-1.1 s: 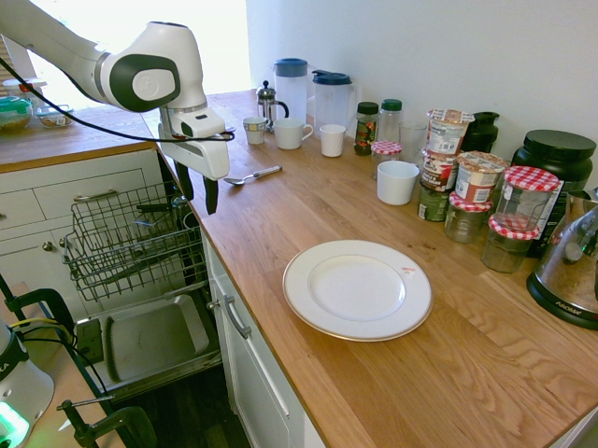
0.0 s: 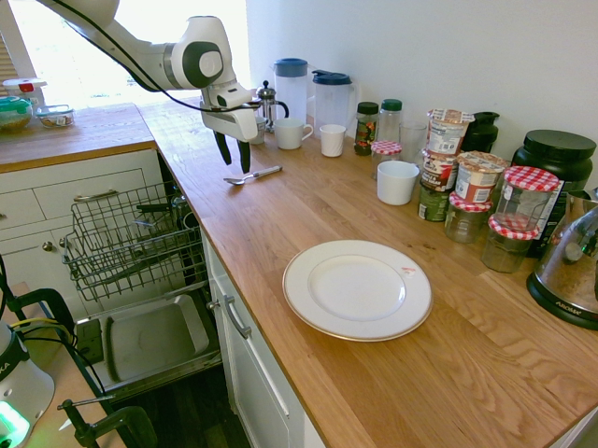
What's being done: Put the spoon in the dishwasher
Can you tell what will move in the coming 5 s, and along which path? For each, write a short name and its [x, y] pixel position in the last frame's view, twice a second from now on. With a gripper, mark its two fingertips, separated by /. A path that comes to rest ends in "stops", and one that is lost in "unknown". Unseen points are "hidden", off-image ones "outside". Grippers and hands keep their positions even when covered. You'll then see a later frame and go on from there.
metal spoon: [253, 175] [253, 175] [253, 175] [253, 175] [254, 175] [237, 171] [184, 159] [147, 153] [124, 174] [115, 216] [124, 247]
gripper: [246, 171]/[230, 163] [257, 178]/[242, 170] [258, 182]/[243, 174] [254, 182]/[242, 174] [256, 182]/[248, 177] [252, 179]/[250, 178] [217, 148]/[216, 147] [154, 154]/[153, 154] [113, 176]/[113, 176] [111, 221]/[111, 221] [121, 253]/[121, 252]

